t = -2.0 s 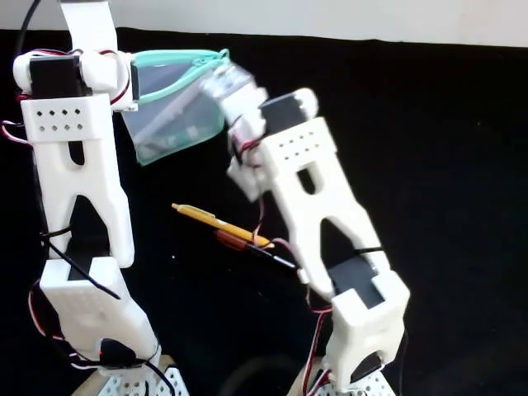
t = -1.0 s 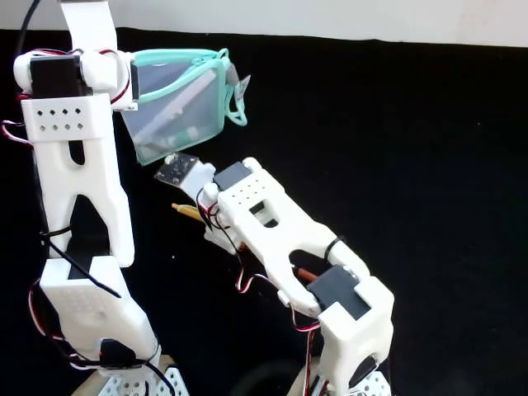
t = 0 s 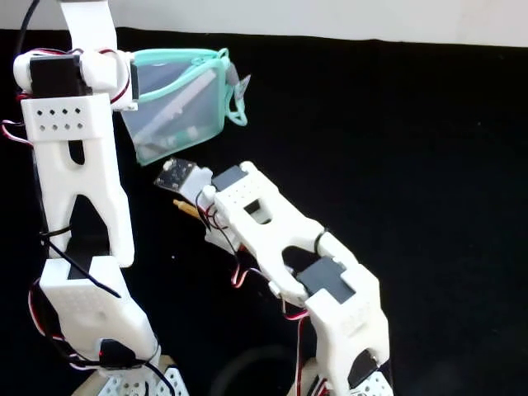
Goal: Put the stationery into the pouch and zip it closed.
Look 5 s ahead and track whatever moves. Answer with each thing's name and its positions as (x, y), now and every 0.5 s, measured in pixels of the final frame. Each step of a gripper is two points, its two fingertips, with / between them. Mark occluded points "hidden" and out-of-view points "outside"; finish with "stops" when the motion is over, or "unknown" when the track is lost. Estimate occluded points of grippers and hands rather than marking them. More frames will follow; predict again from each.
yellow pen: (222, 227) (224, 221) (232, 194) (236, 145) (234, 95) (221, 55) (200, 19) (184, 21) (173, 39) (170, 58) (174, 74)
black pen with dark red cap: (261, 253) (261, 250) (266, 232) (260, 198) (242, 151) (218, 103) (193, 58) (172, 53) (159, 65) (157, 80) (158, 87)
right gripper: (229, 240)/(236, 229) (231, 234)/(239, 224) (237, 208)/(246, 199) (236, 163)/(247, 156) (225, 111)/(240, 105) (206, 61)/(223, 56) (183, 14)/(201, 10) (164, 5)/(186, 3) (153, 15)/(178, 15) (151, 33)/(178, 34) (148, 39)/(182, 40)

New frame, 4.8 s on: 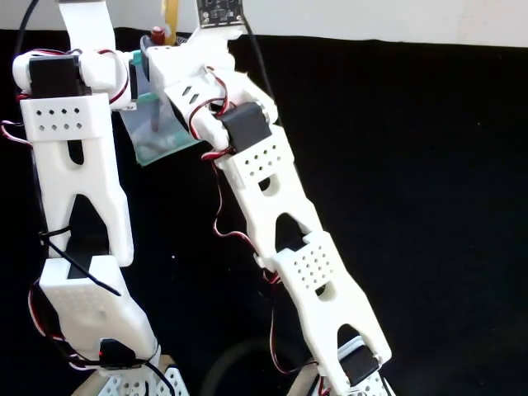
translucent pouch with mint zipper: (172, 103) (172, 103) (172, 103) (172, 103) (191, 91) (206, 76) (212, 84) (227, 123) (231, 132) stops
yellow pen: (169, 62) (181, 93) (189, 114) (191, 115) (207, 104) (222, 89) (226, 100) (240, 142) (243, 151) stops
black pen with dark red cap: (157, 82) (160, 94) (164, 101) (165, 101) (182, 89) (195, 84) (200, 98) (209, 144) (210, 153) stops
left gripper: (121, 97)/(115, 92) (122, 97)/(116, 92) (122, 97)/(116, 92) (122, 97)/(116, 92) (142, 87)/(135, 82) (154, 79)/(148, 74) (155, 89)/(148, 84) (175, 119)/(168, 114) (180, 129)/(173, 124) stops
right gripper: (149, 37)/(177, 39) (147, 41)/(188, 41) (158, 32)/(210, 30) (200, 5)/(252, 0) (249, 54)/(297, 46) (328, 78)/(367, 79) (331, 82)/(370, 82) (325, 89)/(363, 88) (316, 111)/(351, 107) (327, 144)/(363, 140) (317, 170)/(356, 163)

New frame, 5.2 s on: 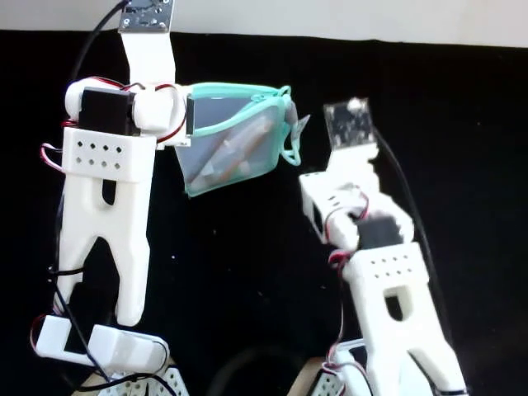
right gripper: (311, 179)/(351, 171) (304, 146)/(349, 144) (295, 154)/(339, 150) (291, 144)/(336, 141) (293, 131)/(338, 129) (302, 114)/(349, 113) (311, 97)/(360, 96) (319, 96)/(368, 93) (326, 107)/(374, 101) (330, 102)/(379, 95) (334, 96)/(383, 89)

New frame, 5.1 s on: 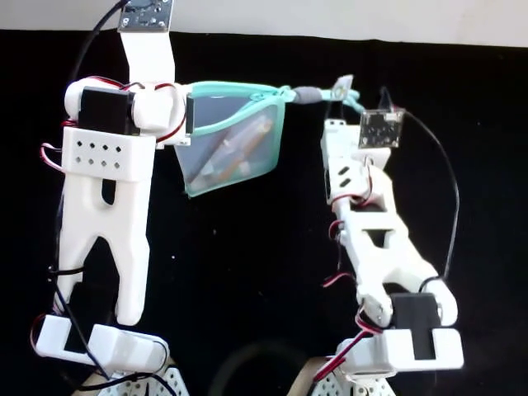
yellow pen: (243, 152) (243, 152) (246, 153) (245, 153) (245, 153) (245, 153) (245, 153) (244, 153) (239, 153) (233, 153) (239, 167)
left gripper: (181, 131)/(174, 126) (181, 131)/(174, 126) (186, 132)/(179, 127) (184, 131)/(177, 126) (183, 131)/(176, 126) (182, 131)/(176, 126) (182, 131)/(176, 126) (183, 128)/(176, 123) (185, 113)/(177, 109) (187, 98)/(178, 95) (202, 109)/(189, 105)
right gripper: (335, 95)/(384, 87) (330, 79)/(348, 70) (334, 99)/(343, 97) (344, 146)/(352, 144) (352, 159)/(361, 157) (359, 156)/(368, 153) (362, 122)/(372, 119) (364, 77)/(375, 73) (371, 59)/(382, 55) (378, 41)/(390, 38) (378, 36)/(392, 33)

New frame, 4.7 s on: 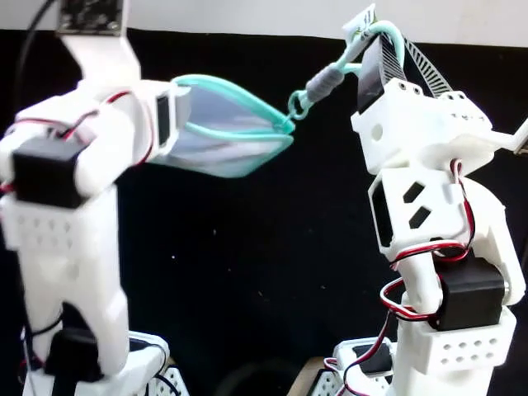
translucent pouch with mint zipper: (221, 128) (232, 153) (250, 171) (269, 174) (272, 179) (278, 183) (274, 180) (271, 177) (267, 173) (264, 167) (266, 158)
yellow pen: (231, 153) (244, 177) (263, 188) (277, 190) (281, 190) (287, 187) (283, 188) (281, 187) (281, 187) (280, 185) (282, 178)
black pen with dark red cap: (206, 146) (221, 167) (240, 174) (258, 185) (264, 186) (270, 191) (267, 187) (264, 184) (262, 182) (260, 179) (261, 172)
left gripper: (188, 92)/(178, 89) (212, 121)/(196, 116) (241, 149)/(178, 131) (231, 152)/(167, 136) (222, 184)/(168, 160) (261, 219)/(216, 182) (270, 221)/(225, 179) (276, 225)/(232, 175) (255, 215)/(218, 174) (234, 200)/(203, 168) (220, 166)/(192, 146)
right gripper: (380, 34)/(394, 31) (377, 38)/(390, 34) (373, 40)/(386, 36) (375, 40)/(389, 36) (375, 41)/(389, 36) (375, 41)/(389, 37) (375, 40)/(389, 36) (375, 40)/(389, 36) (376, 40)/(389, 36) (375, 44)/(388, 39) (367, 59)/(380, 55)

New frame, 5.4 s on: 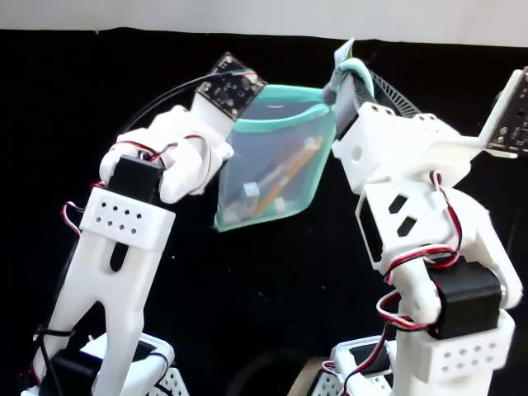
translucent pouch with mint zipper: (274, 152) (272, 162) (270, 172) (268, 181) (267, 191) (265, 201) (261, 205) (254, 202) (249, 200) (246, 200) (243, 200)
yellow pen: (288, 176) (283, 189) (278, 202) (273, 215) (267, 221) (261, 227) (254, 230) (249, 228) (246, 227) stops
black pen with dark red cap: (267, 168) (267, 178) (266, 188) (266, 197) (263, 204) (260, 210) (256, 213) (250, 210) (246, 209) (243, 209) (240, 209)
left gripper: (228, 153)/(209, 137) (232, 150)/(216, 137) (236, 147)/(224, 136) (240, 144)/(231, 136) (246, 147)/(233, 136) (252, 150)/(235, 136) (245, 150)/(223, 133) (211, 143)/(182, 125) (187, 148)/(151, 130) (196, 175)/(151, 154) (204, 196)/(152, 172)
right gripper: (350, 72)/(363, 67) (322, 86)/(336, 80) (295, 100)/(309, 94) (267, 115)/(281, 107) (270, 112)/(284, 104) (272, 109)/(286, 101) (272, 108)/(287, 101) (269, 111)/(283, 106) (265, 115)/(279, 111) (262, 118)/(277, 115) (260, 120)/(275, 118)

